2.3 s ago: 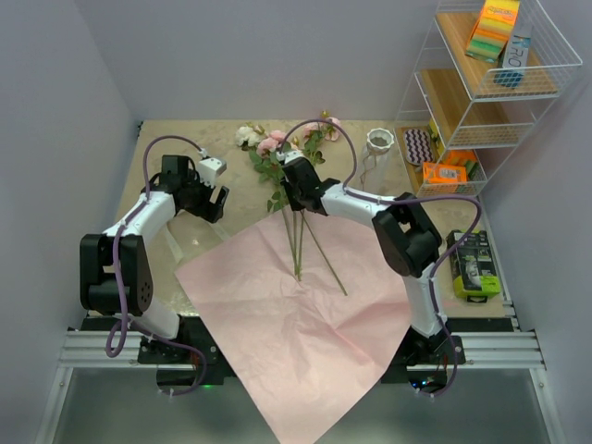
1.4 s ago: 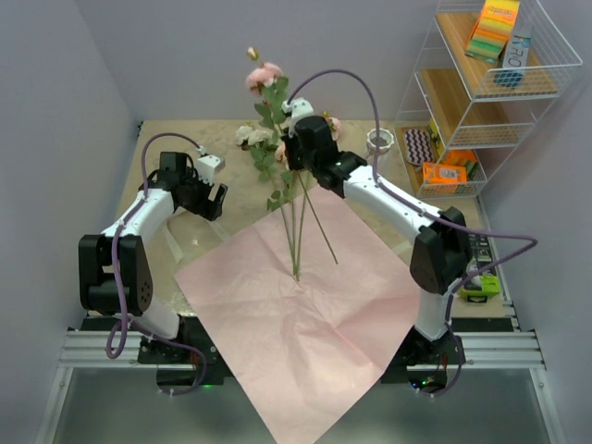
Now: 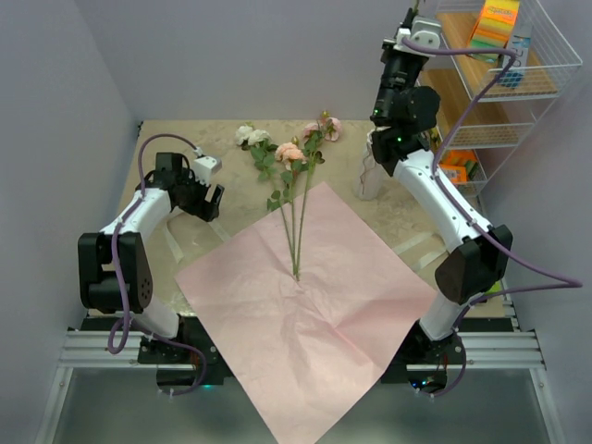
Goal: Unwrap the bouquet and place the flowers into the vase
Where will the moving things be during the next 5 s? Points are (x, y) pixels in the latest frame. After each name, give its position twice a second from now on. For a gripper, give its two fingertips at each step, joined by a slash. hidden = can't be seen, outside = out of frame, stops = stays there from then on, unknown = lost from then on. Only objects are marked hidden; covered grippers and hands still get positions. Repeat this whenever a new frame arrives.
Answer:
pink flower stem with large blooms: (405, 32) (400, 47) (395, 62) (390, 76) (388, 79) (388, 79) (387, 79) (387, 79) (383, 79) (372, 79) (368, 80)
pink flower stem with green bud: (310, 180) (310, 180) (310, 180) (310, 180) (310, 180) (310, 180) (309, 180) (308, 179) (310, 166) (311, 135) (305, 109)
robot's left gripper: (195, 202)/(218, 214) (196, 202)/(218, 214) (196, 202)/(218, 214) (194, 202)/(217, 214) (188, 192)/(215, 204) stops
robot's right gripper: (414, 8)/(414, 8) (394, 50)/(398, 51) (385, 70)/(411, 72) (321, 95)/(350, 84) (295, 176)/(312, 168) (292, 189)/(307, 182) (297, 183)/(310, 179) (304, 184)/(310, 183) (309, 181)/(310, 181) (313, 134)/(313, 134) (295, 145)/(295, 145)

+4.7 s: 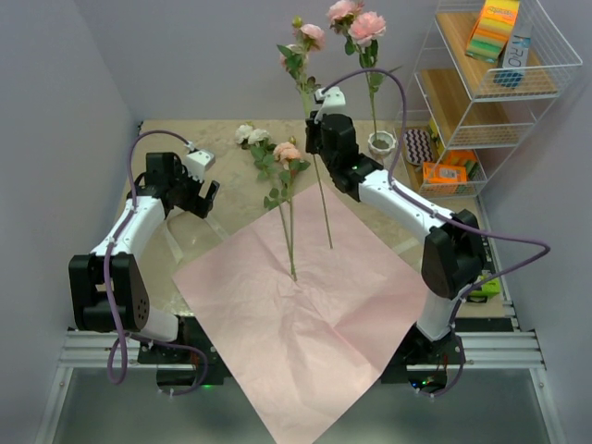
pink flower stem with green bud: (311, 120) (301, 101) (358, 48) (399, 24) (408, 26) (417, 28) (420, 58) (415, 76) (404, 77) stops
robot's left gripper: (185, 191)/(211, 206) (187, 190)/(213, 205) (187, 188)/(213, 203) (186, 188)/(212, 203) (185, 185)/(211, 202) (186, 186)/(211, 203) (184, 186)/(210, 202) (182, 176)/(209, 193) (180, 176)/(207, 193) (178, 179)/(205, 196) (177, 180)/(205, 197)
robot's right gripper: (309, 129)/(309, 129) (286, 138)/(287, 138) (357, 43)/(357, 43) (411, 20)/(411, 20) (427, 15)/(428, 15) (417, 27)/(418, 27) (401, 47)/(420, 52) (364, 83)/(391, 86) (299, 136)/(318, 131) (279, 190)/(291, 185) (273, 203)/(283, 199)

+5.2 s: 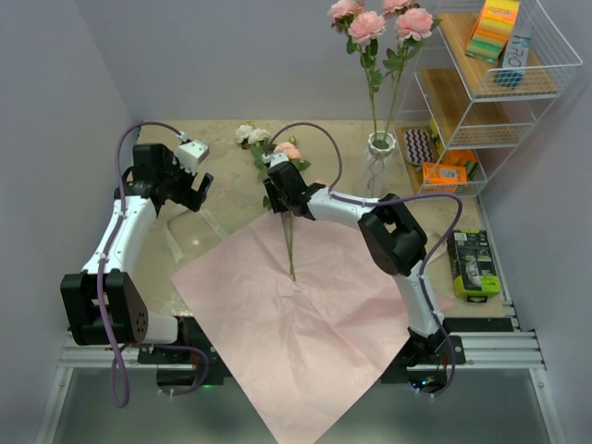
white flower stem: (271, 187) (269, 187) (269, 164) (272, 103) (325, 46) (413, 16) (419, 23) (417, 27) (418, 46) (419, 73) (436, 87)
robot's right gripper: (275, 203)/(284, 199) (277, 206)/(283, 204) (278, 202)/(278, 202) (261, 144)/(261, 143) (337, 48)/(337, 48) (407, 26)/(407, 26) (413, 50)/(414, 50) (412, 55)/(412, 55) (407, 64)/(407, 64) (389, 82)/(413, 87) (314, 138)/(338, 132)

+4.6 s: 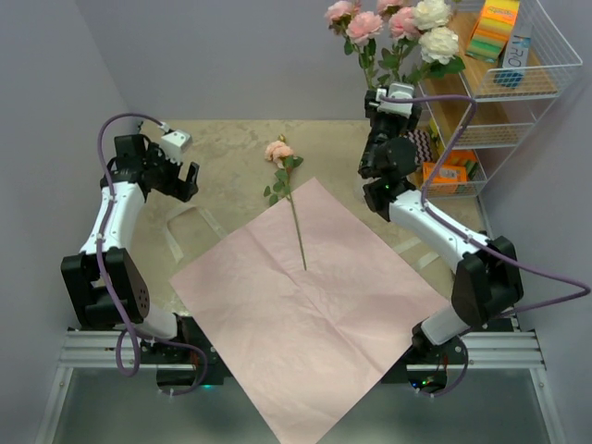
white flower stem: (419, 77) (438, 89) stops
robot's right gripper: (386, 86)/(412, 91) (307, 144)/(329, 137) (282, 186)/(296, 179) (285, 194)/(297, 189) (284, 198)/(296, 193) (285, 197)/(298, 193) (285, 195)/(295, 192) (284, 196)/(297, 192) (285, 197)/(297, 193) (287, 200)/(295, 197) (289, 195)/(289, 195)

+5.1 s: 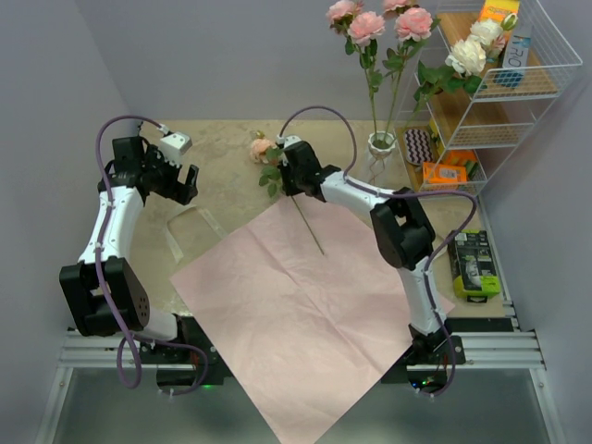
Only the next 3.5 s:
peach flower stem: (283, 182) (298, 73) (398, 30) (410, 42) (402, 48) (398, 70) (395, 92) (391, 114)
robot's right gripper: (286, 186)/(287, 186) (301, 68)/(301, 67) (399, 34)/(400, 34) (410, 45)/(411, 45) (400, 53)/(401, 53) (377, 57)/(413, 66) (342, 104)/(386, 103) (360, 167)/(399, 164)

